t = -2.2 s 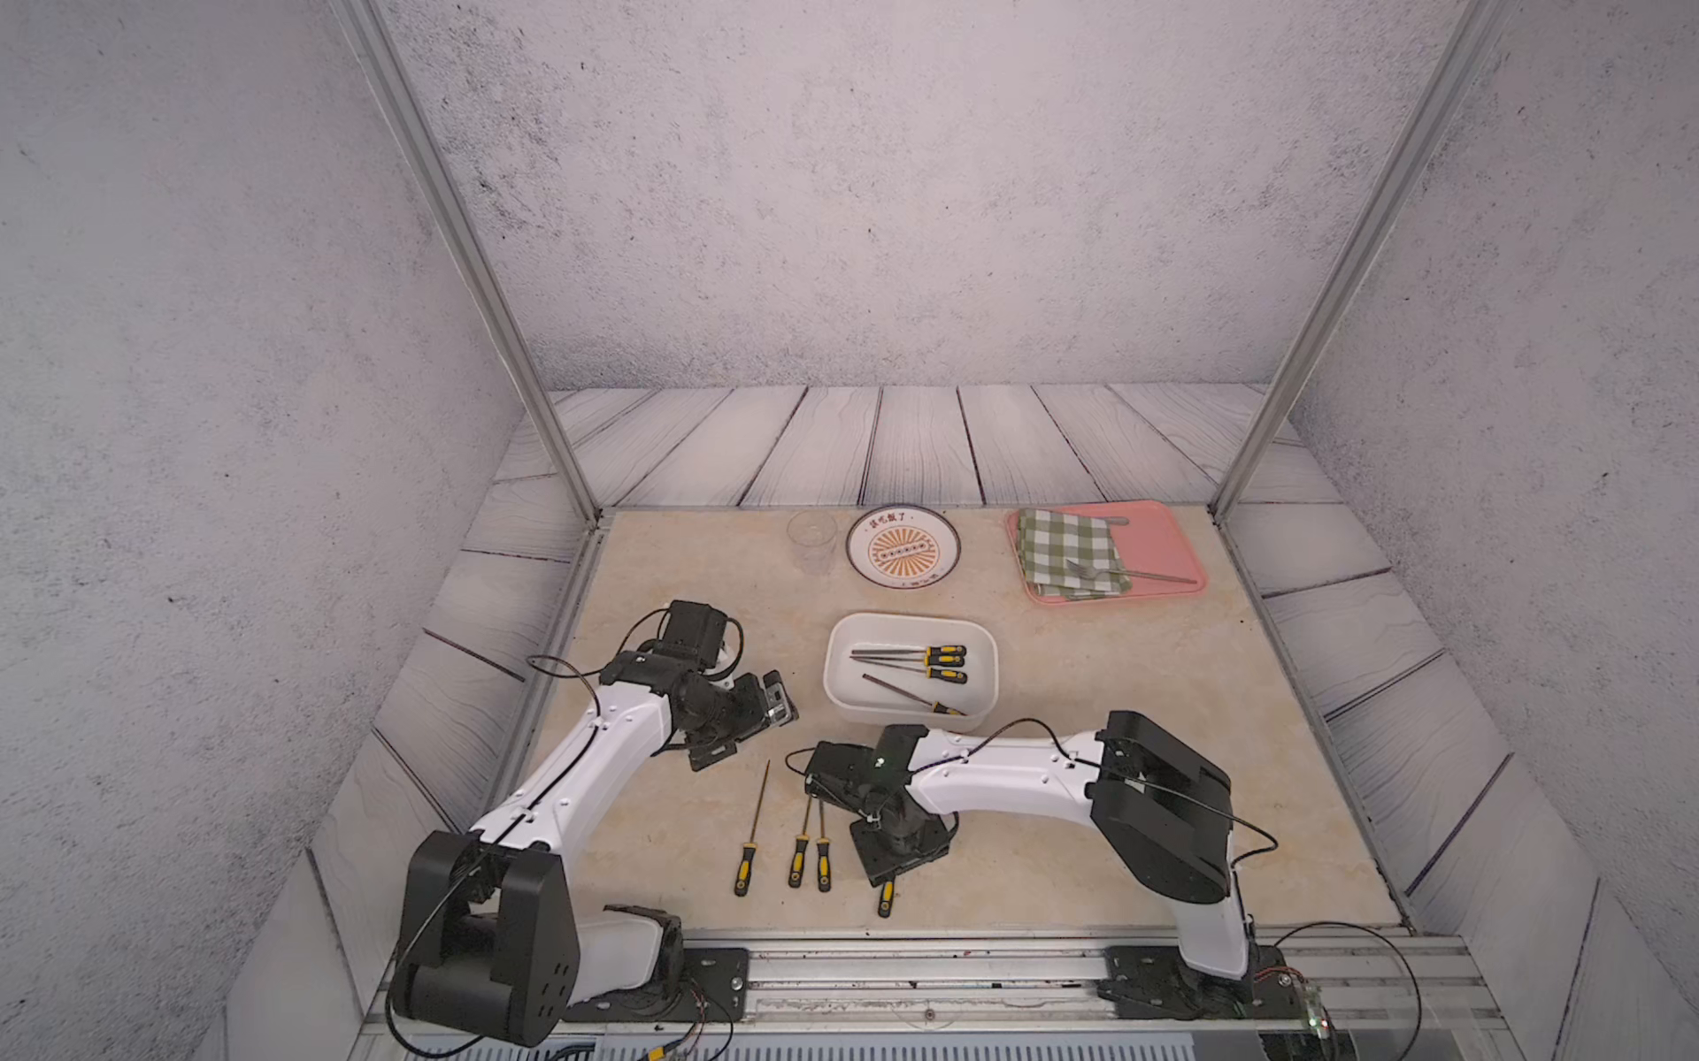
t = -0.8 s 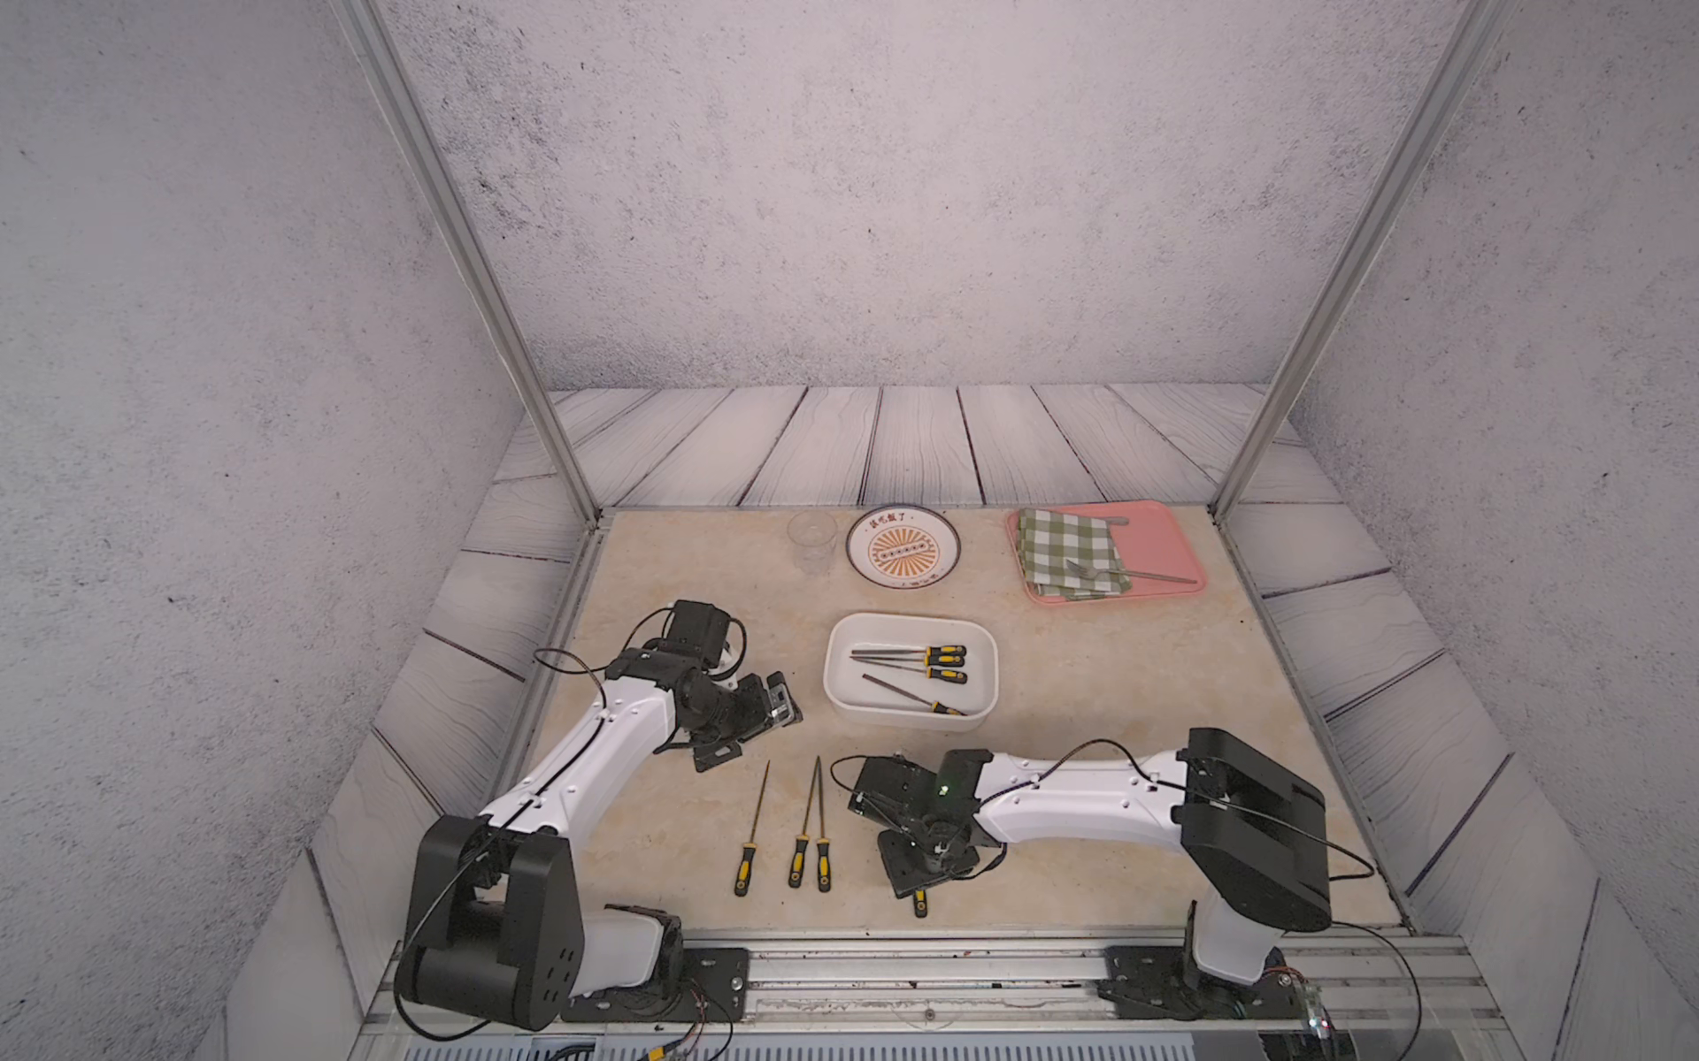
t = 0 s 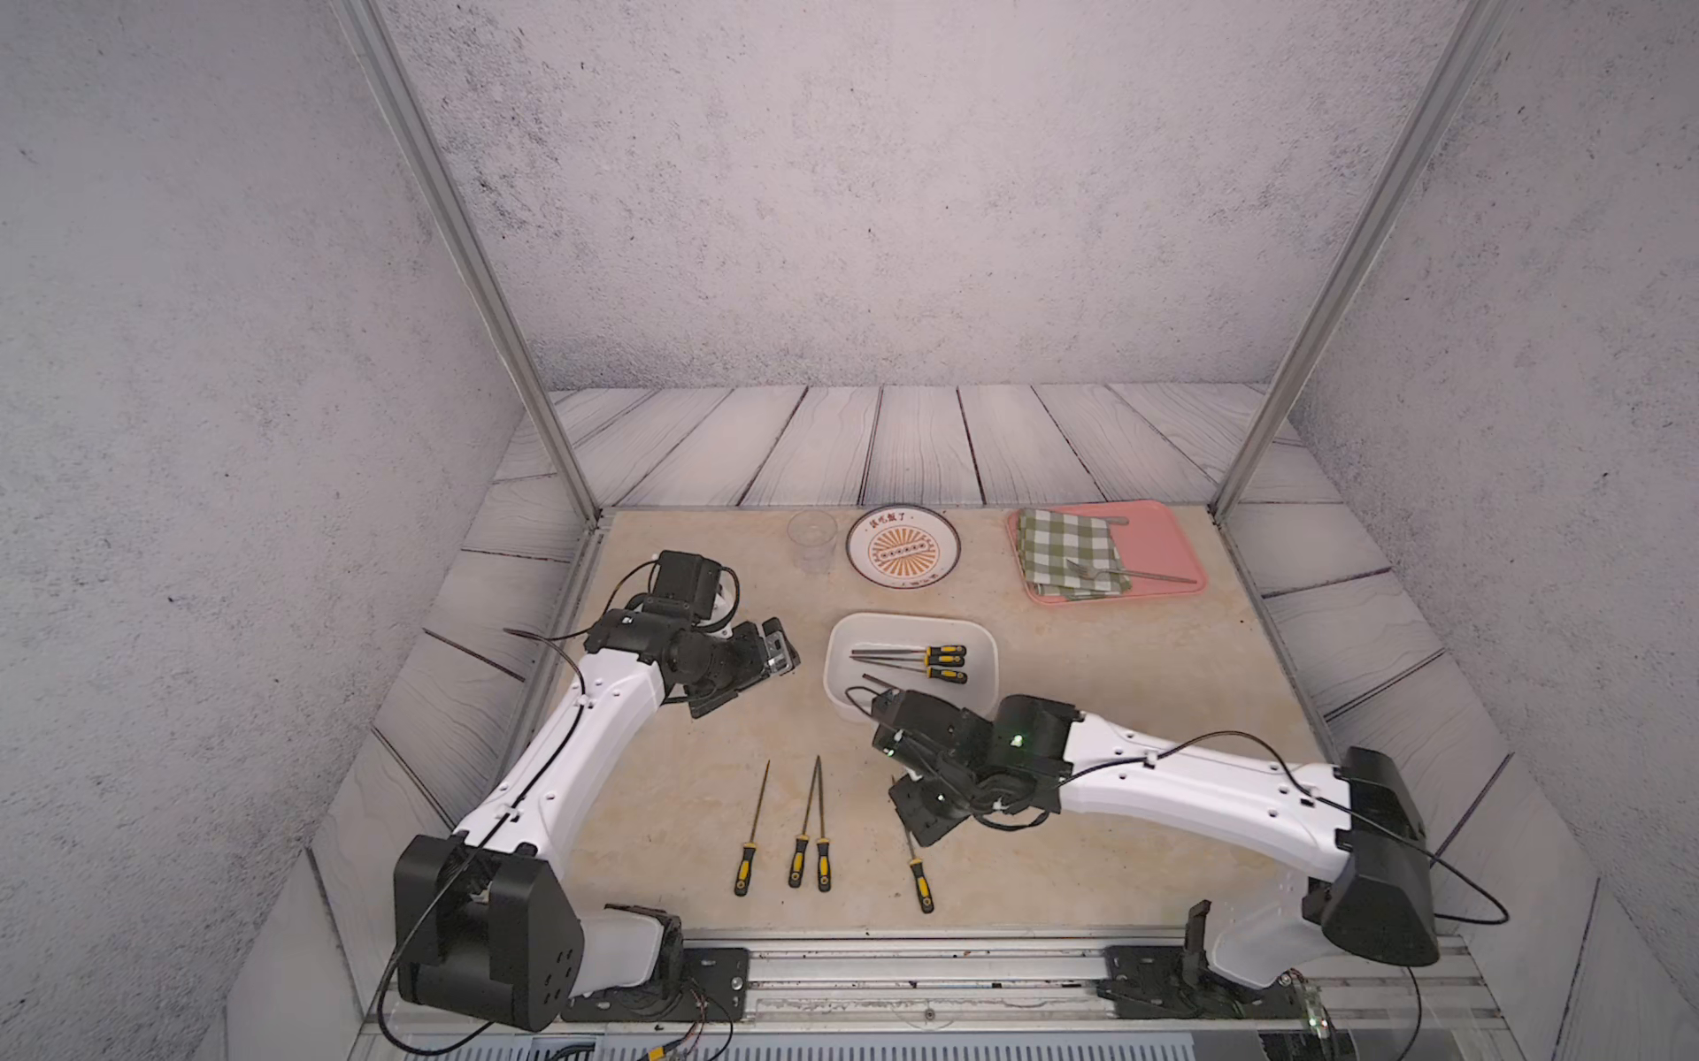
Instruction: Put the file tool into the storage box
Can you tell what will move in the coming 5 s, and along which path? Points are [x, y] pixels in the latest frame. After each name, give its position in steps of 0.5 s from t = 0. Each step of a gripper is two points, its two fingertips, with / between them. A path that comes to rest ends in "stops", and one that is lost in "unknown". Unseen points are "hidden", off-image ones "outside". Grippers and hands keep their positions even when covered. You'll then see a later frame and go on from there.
file with black and yellow handle: [913, 851] [913, 851] [913, 851] [913, 850] [911, 846] [904, 802] [911, 669] [902, 653] [901, 657] stops
robot's left gripper: [737, 691]/[799, 660] [734, 718]/[795, 684] [737, 782]/[801, 747] [735, 785]/[800, 752] [739, 778]/[804, 746] [745, 716]/[808, 682] [760, 694]/[821, 662] [757, 719]/[818, 690] [747, 722]/[810, 692] stops
robot's right gripper: [907, 810]/[921, 800] [930, 854]/[960, 838] [917, 873]/[951, 859] [904, 889]/[937, 873] [911, 891]/[932, 881] [923, 844]/[932, 838] [934, 699]/[942, 692] [917, 675]/[922, 667] [923, 681]/[927, 673] [926, 689]/[931, 677] [930, 685]/[939, 666]

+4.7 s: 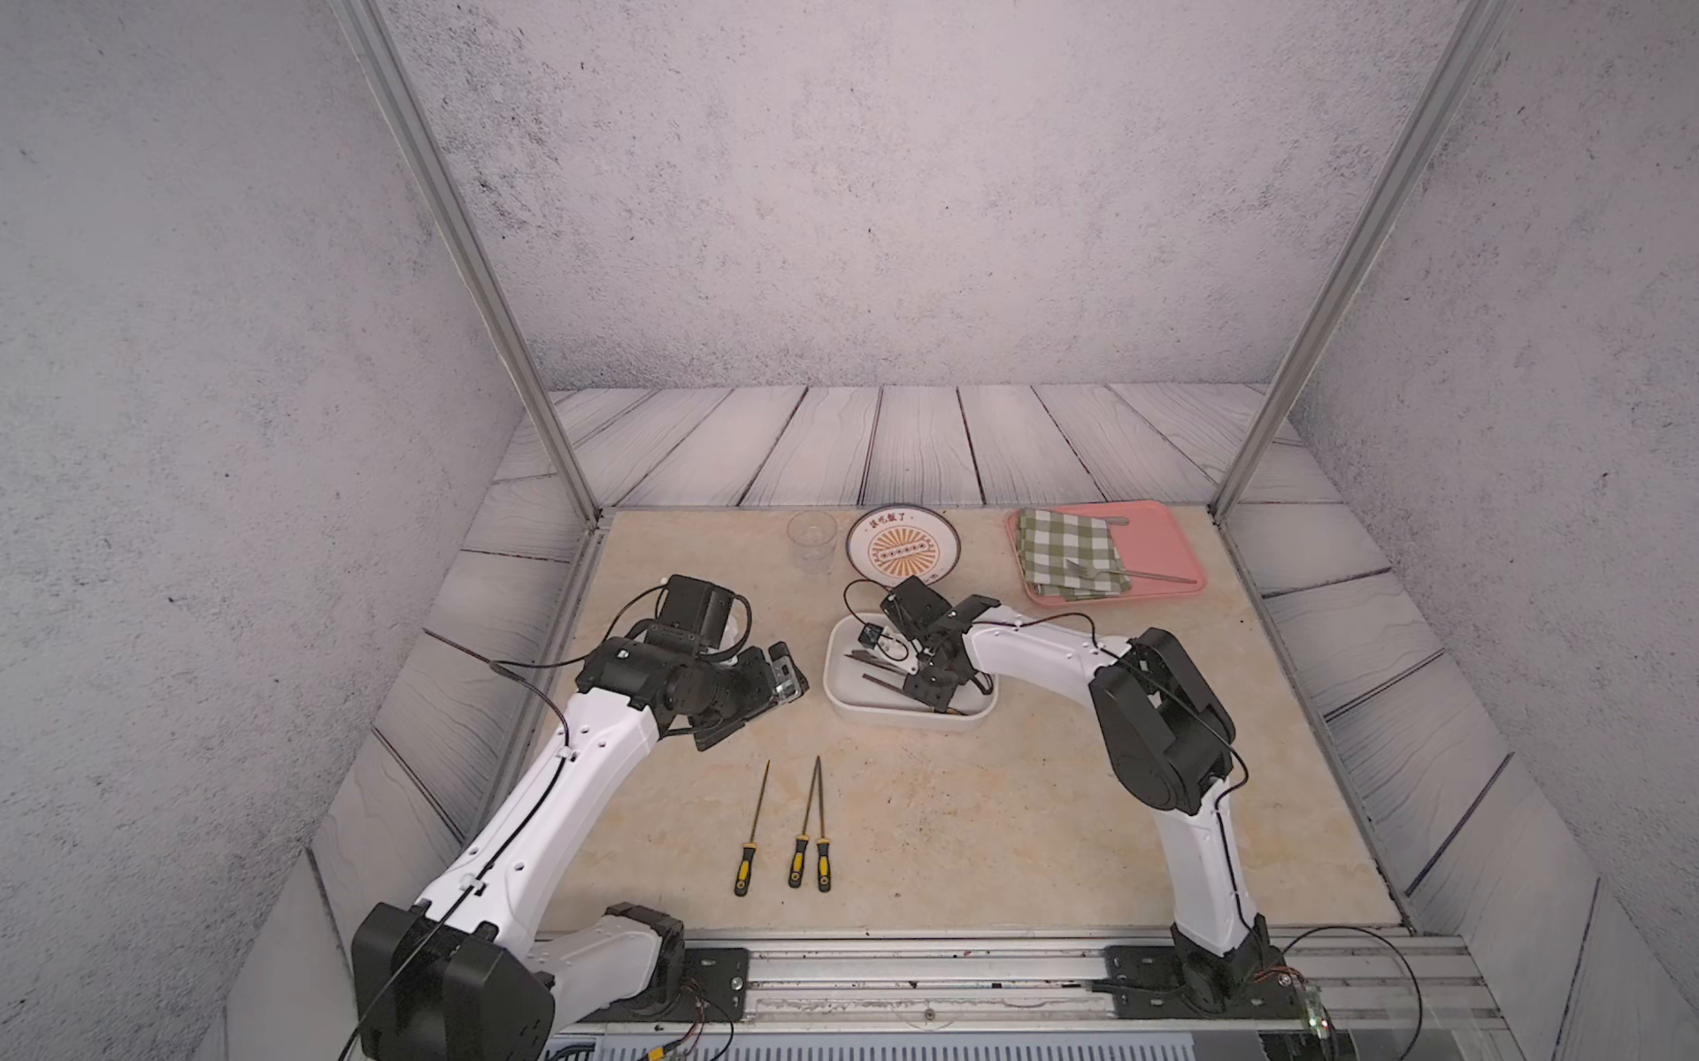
file with black and yellow handle: [823, 830] [823, 830] [823, 830] [823, 830] [823, 830] [823, 830] [823, 830] [825, 829] [843, 822] [857, 820] [857, 820]
robot's left gripper: [744, 720]/[807, 685] [738, 721]/[802, 686] [746, 703]/[809, 669] [719, 741]/[779, 700] [707, 782]/[769, 739] [696, 795]/[757, 750] stops
robot's right gripper: [926, 689]/[935, 671] [932, 678]/[942, 659] [933, 627]/[962, 609] [907, 769]/[941, 758] [863, 832]/[900, 819] [849, 852]/[887, 838] [823, 859]/[862, 843] [817, 867]/[855, 849] [863, 853]/[901, 834] stops

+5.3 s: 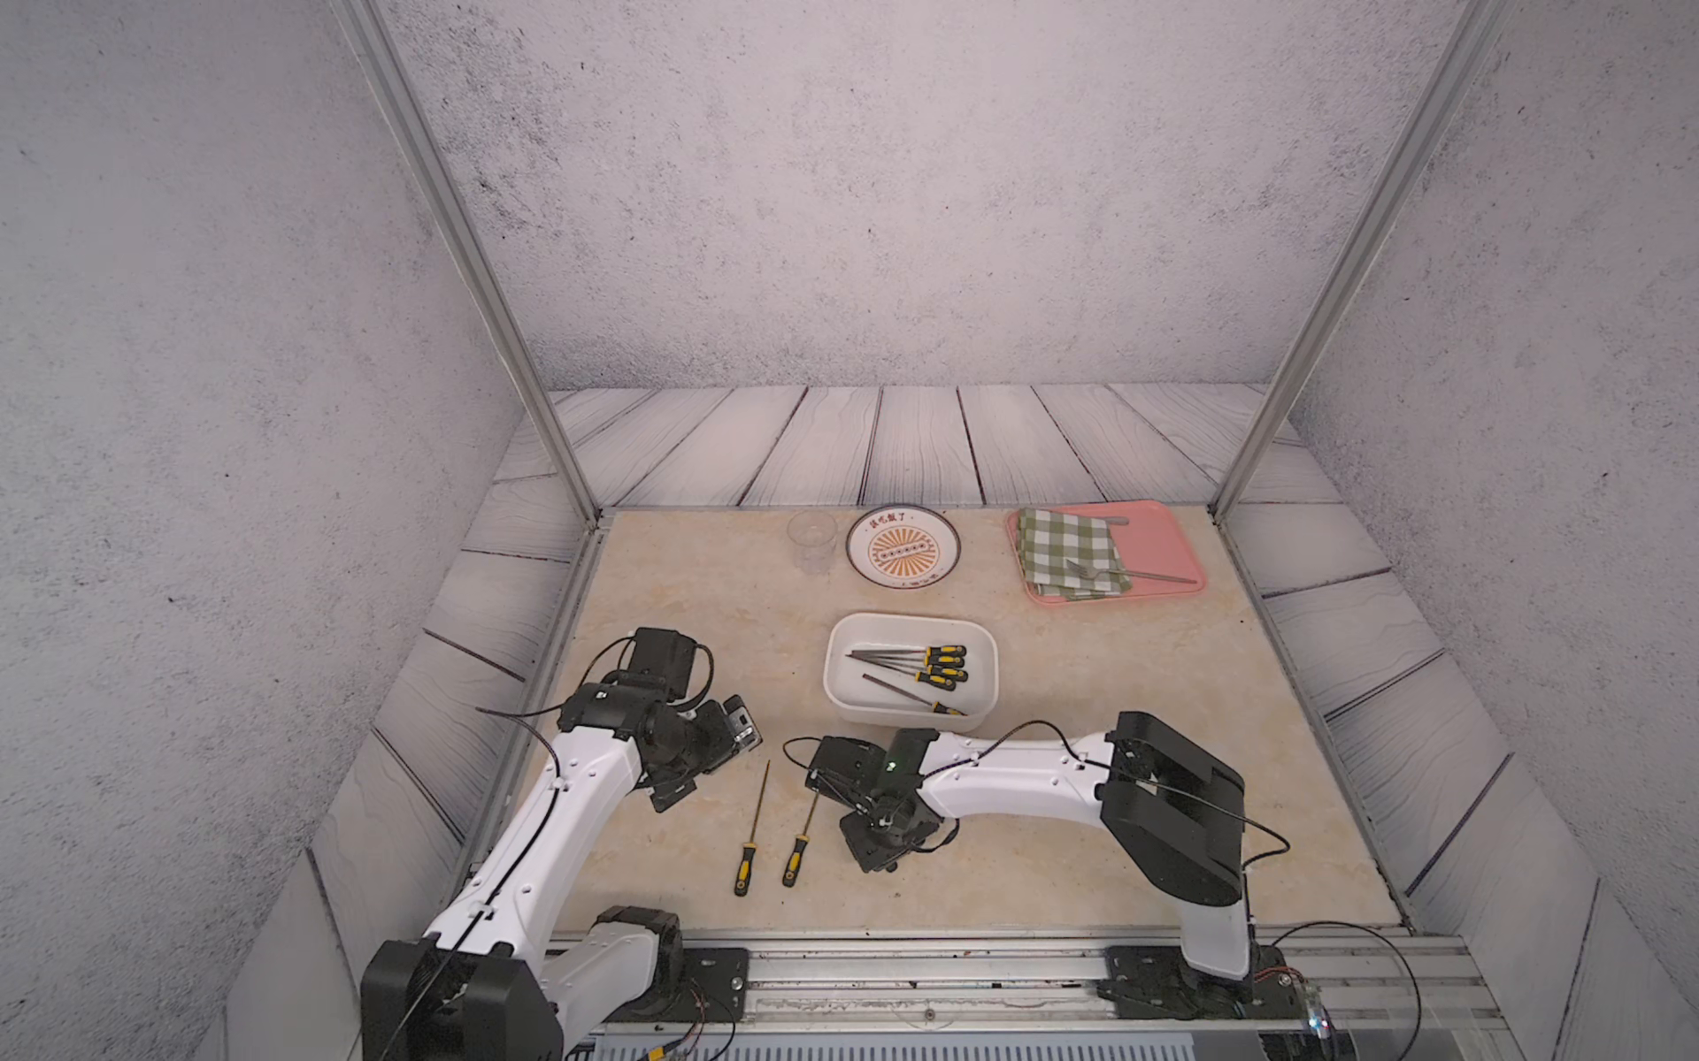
file with black and yellow handle: [857, 820] [895, 759] [903, 687] stops
robot's left gripper: [694, 784]/[756, 740] [691, 743]/[753, 699] [708, 730]/[769, 689] [709, 765]/[770, 723] [711, 760]/[772, 719] [712, 764]/[773, 724] [720, 791]/[780, 750] [735, 819]/[796, 779] [747, 857]/[810, 819] [764, 827]/[830, 803] [793, 853]/[861, 836]
robot's right gripper: [873, 854]/[887, 845] [909, 790]/[918, 782] [930, 703]/[936, 696] [923, 690]/[928, 681] [925, 695]/[929, 686] [921, 698]/[937, 669] [920, 653]/[951, 633] [939, 701]/[974, 688] [968, 764]/[1003, 754] [987, 781]/[1023, 771] [990, 781]/[1027, 771]

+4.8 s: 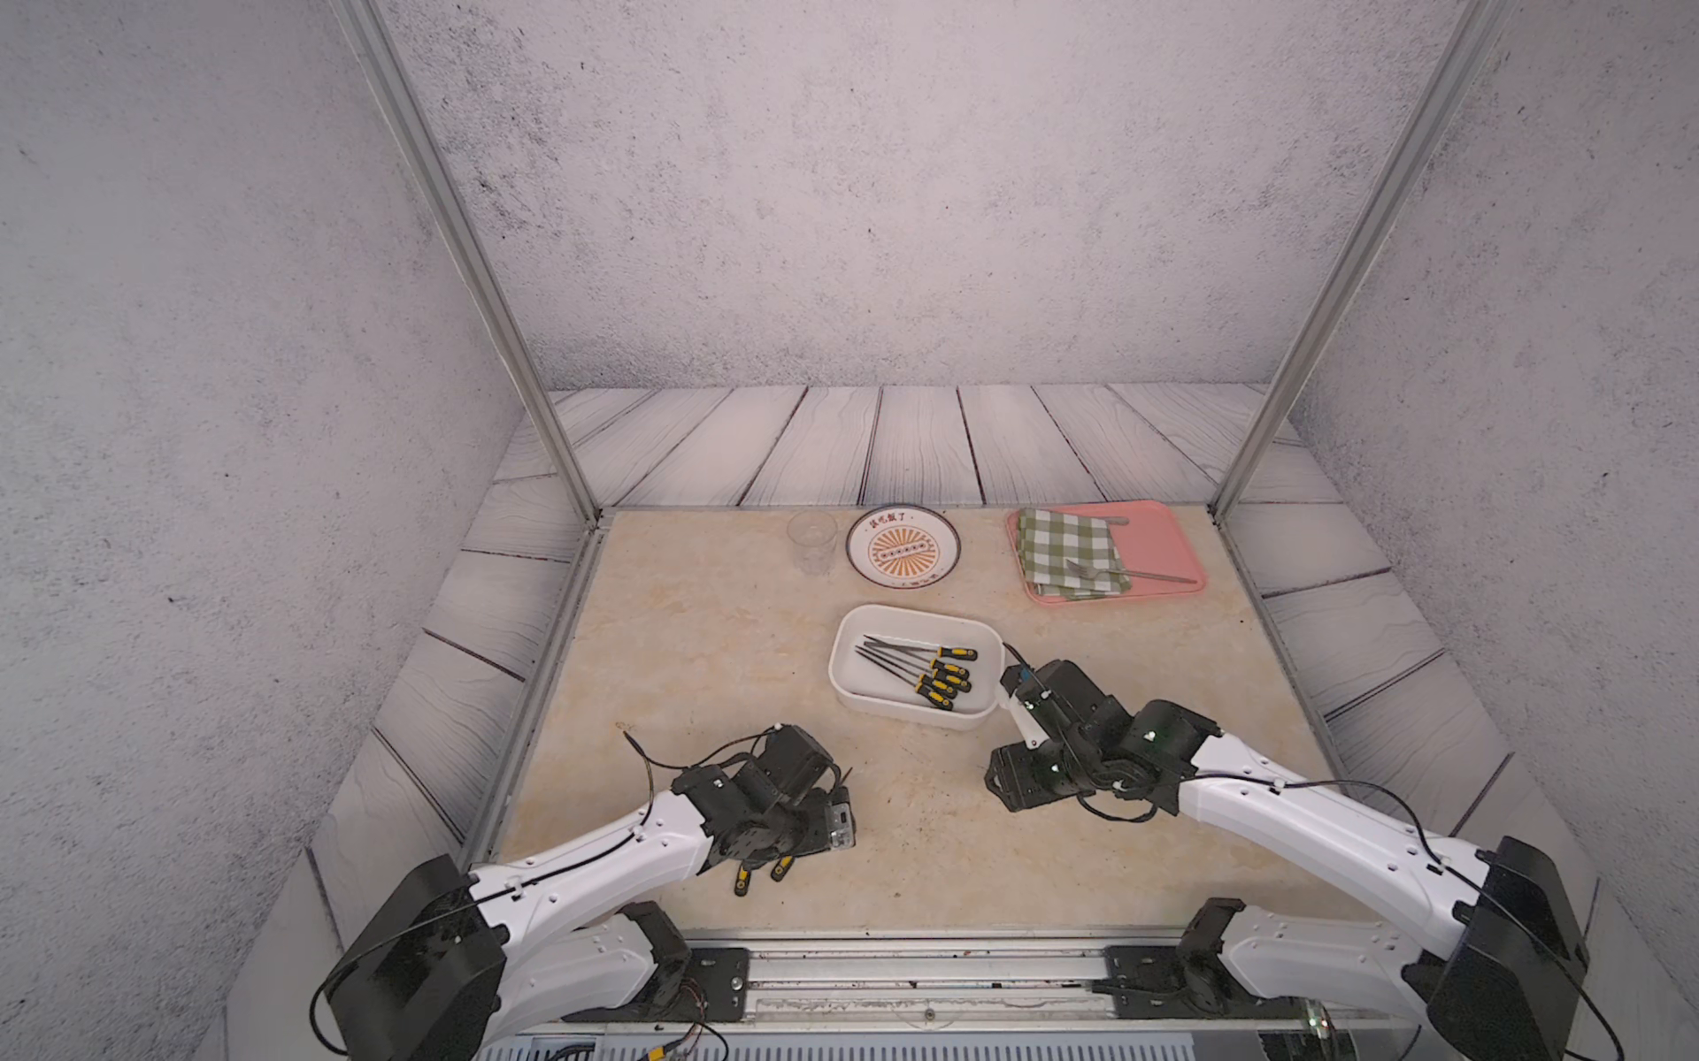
file with black and yellow handle: [807, 830] [826, 825] [852, 817] [852, 817] [852, 817] [850, 794] [862, 730] [900, 662] [904, 671] [908, 683] [908, 687]
robot's left gripper: [786, 843]/[853, 826] [845, 831]/[914, 819] [770, 790]/[843, 771] [690, 830]/[759, 792] [688, 846]/[754, 803] [686, 852]/[753, 809] [695, 828]/[763, 789] [720, 820]/[786, 784] [720, 841]/[786, 804] [725, 849]/[790, 812] [730, 864]/[795, 826]
robot's right gripper: [988, 782]/[1024, 773] [995, 777]/[1033, 767] [963, 804]/[999, 792] [867, 842]/[903, 822] [855, 862]/[890, 840] [872, 847]/[882, 839] [890, 744]/[898, 736] [921, 693]/[926, 686] [929, 686]/[933, 679] [940, 710]/[945, 701] [924, 684]/[946, 657]

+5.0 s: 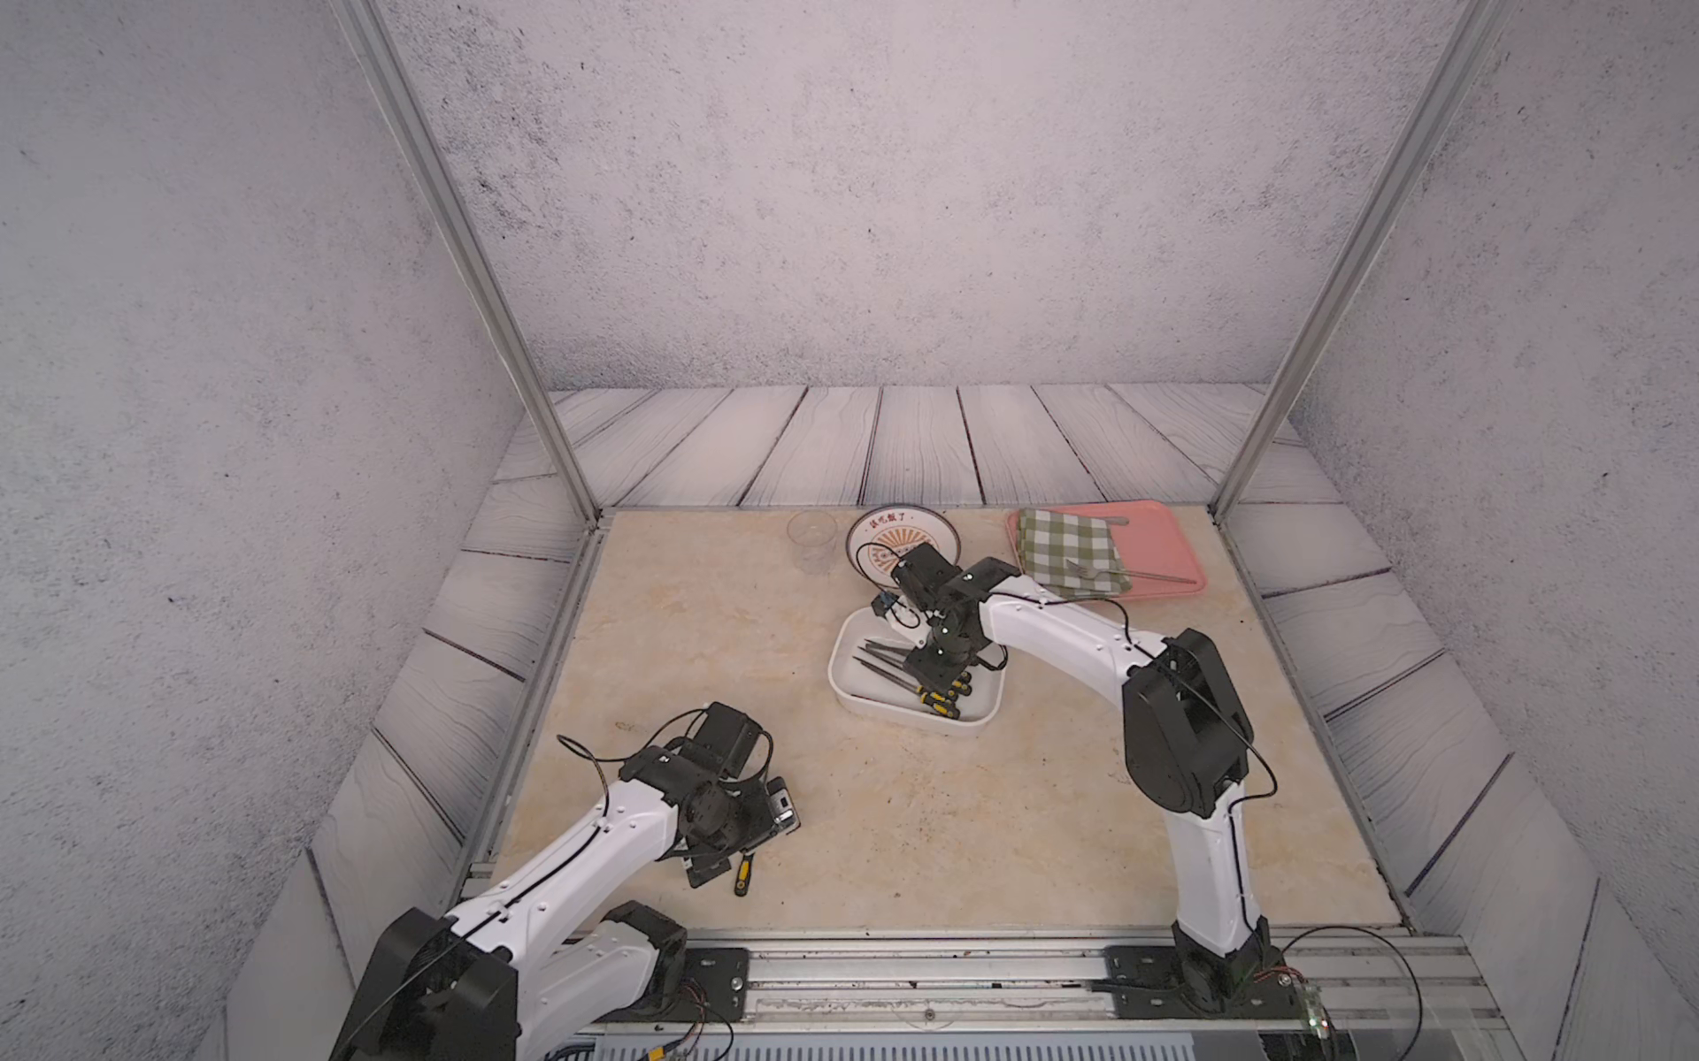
file with black and yellow handle: [751, 836] [773, 817] [775, 817] [775, 817] [773, 816] [788, 787] [878, 651] [900, 668] [903, 680] stops
robot's left gripper: [730, 864]/[795, 826] [772, 837]/[838, 807] [719, 766]/[786, 736] [644, 758]/[706, 711] [641, 771]/[700, 721] [651, 765]/[708, 715] [672, 730]/[725, 682] [688, 728]/[744, 686] [702, 722]/[762, 685] [707, 719]/[768, 682] [682, 675]/[745, 646]
robot's right gripper: [924, 684]/[946, 657] [945, 671]/[974, 647] [886, 753]/[920, 738] [804, 846]/[845, 827] [778, 855]/[817, 833] [800, 836]/[810, 829] [889, 689]/[897, 682] [924, 698]/[931, 690] [928, 708]/[934, 701] [920, 717]/[939, 693] [938, 646]/[999, 612]

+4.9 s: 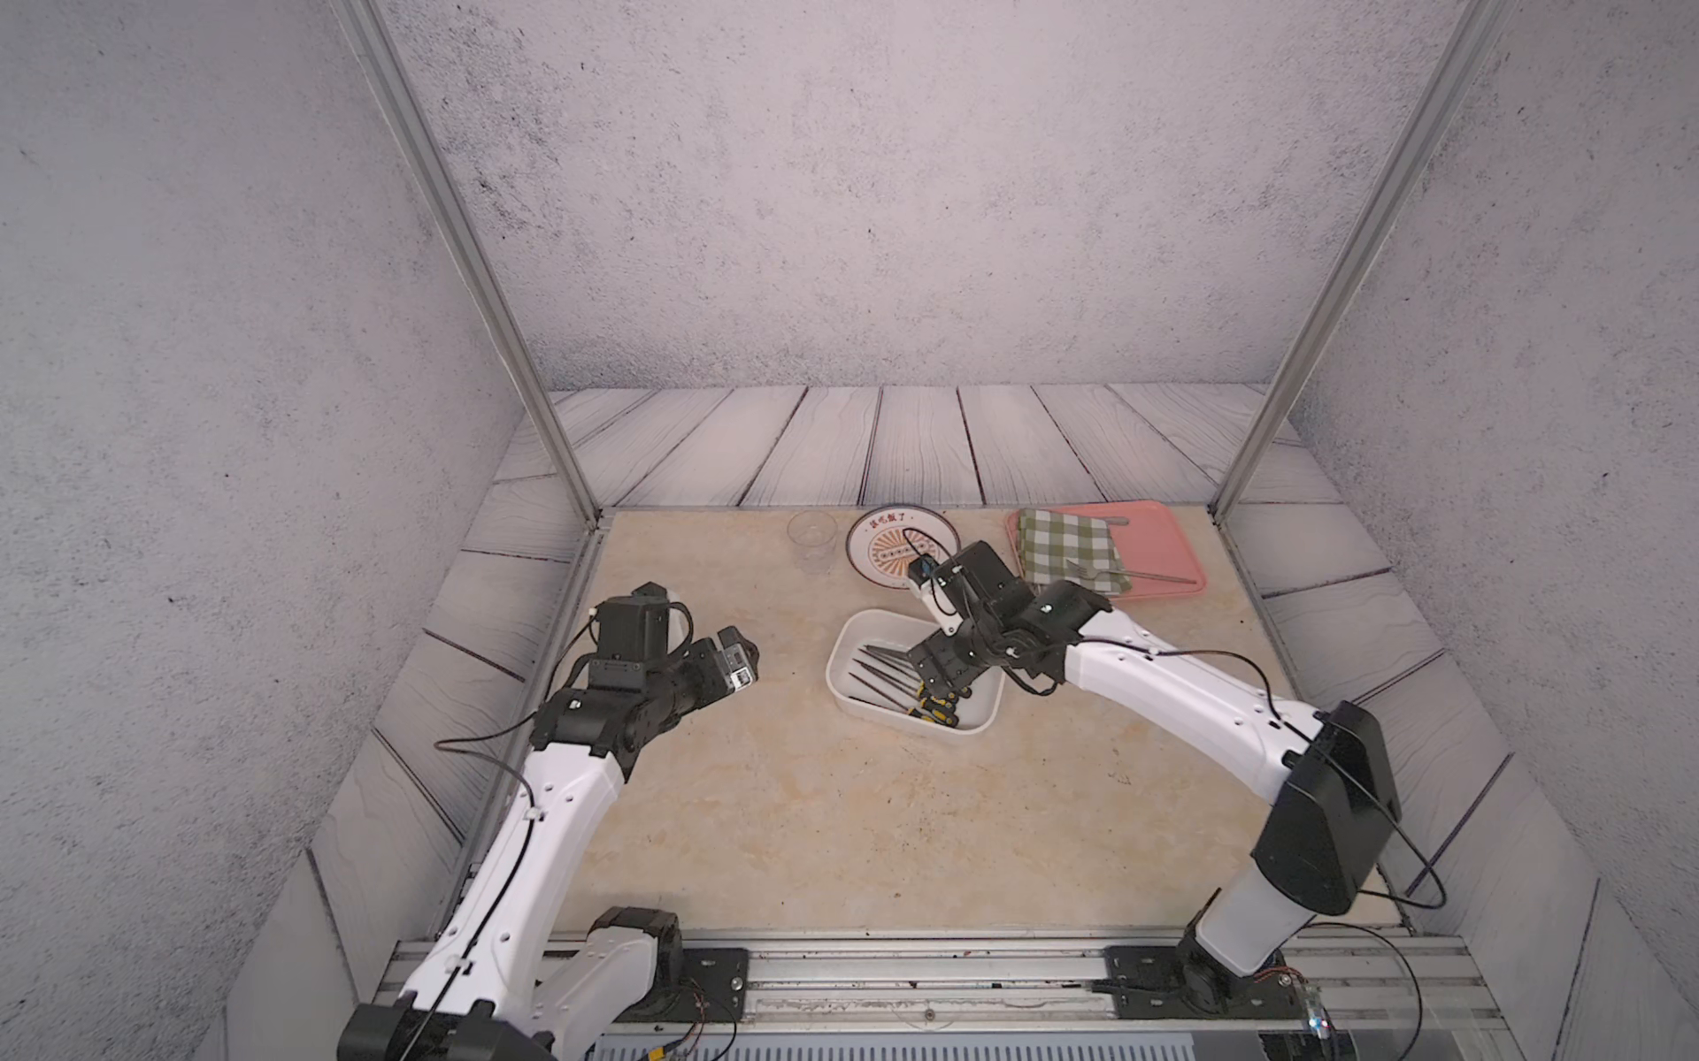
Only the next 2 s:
robot's left gripper: [695, 681]/[756, 650] [651, 673]/[721, 658] [648, 667]/[717, 660] [645, 663]/[711, 656] [649, 650]/[714, 646]
robot's right gripper: [920, 666]/[975, 625] [1061, 622]/[1134, 616] [1121, 664]/[1192, 667] [1118, 643]/[1185, 651] [1108, 651]/[1174, 656]

